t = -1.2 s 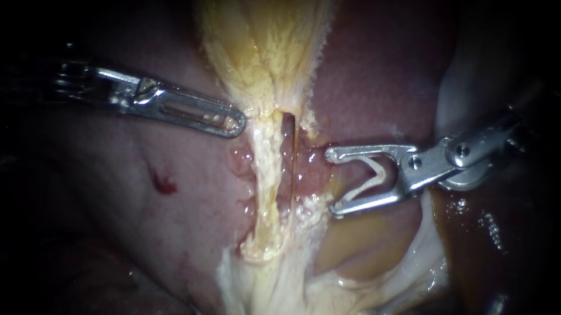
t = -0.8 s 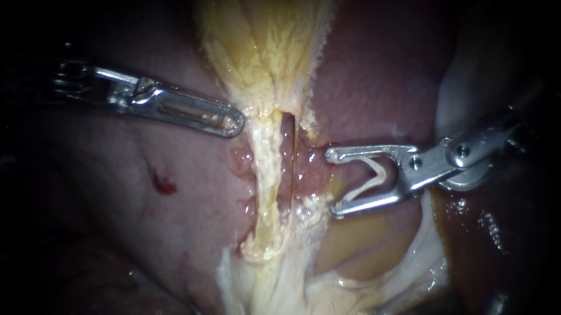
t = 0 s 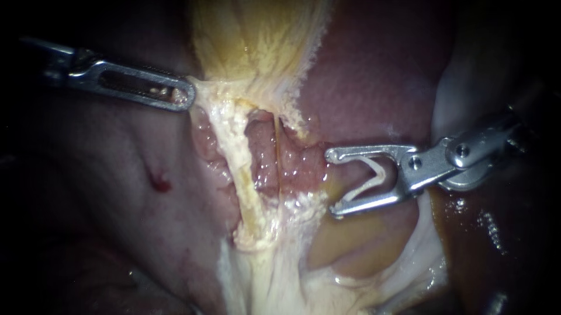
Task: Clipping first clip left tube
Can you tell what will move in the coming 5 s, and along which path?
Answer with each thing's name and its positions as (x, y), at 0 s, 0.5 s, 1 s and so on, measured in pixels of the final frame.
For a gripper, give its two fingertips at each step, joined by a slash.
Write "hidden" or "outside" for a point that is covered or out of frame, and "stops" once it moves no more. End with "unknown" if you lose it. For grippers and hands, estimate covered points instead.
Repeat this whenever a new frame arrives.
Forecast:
white surgical clip: (363, 178) (335, 178) (295, 194) (284, 200) (274, 206) (264, 213) (258, 224) (252, 235) (248, 244) (253, 244) (255, 242)
left gripper: (194, 94)/(192, 99) (195, 94)/(194, 100) (195, 94)/(194, 100) (198, 95)/(197, 101) (201, 96)/(199, 102) (204, 97)/(202, 103) stops
right gripper: (327, 155)/(333, 213) (299, 156)/(302, 212) (265, 175)/(263, 227) (259, 179)/(252, 233) (253, 184)/(240, 239) (246, 190)/(231, 246) (233, 203)/(227, 257) (219, 216)/(223, 268) (209, 227)/(221, 277) (213, 227)/(224, 278) (215, 227)/(227, 274)

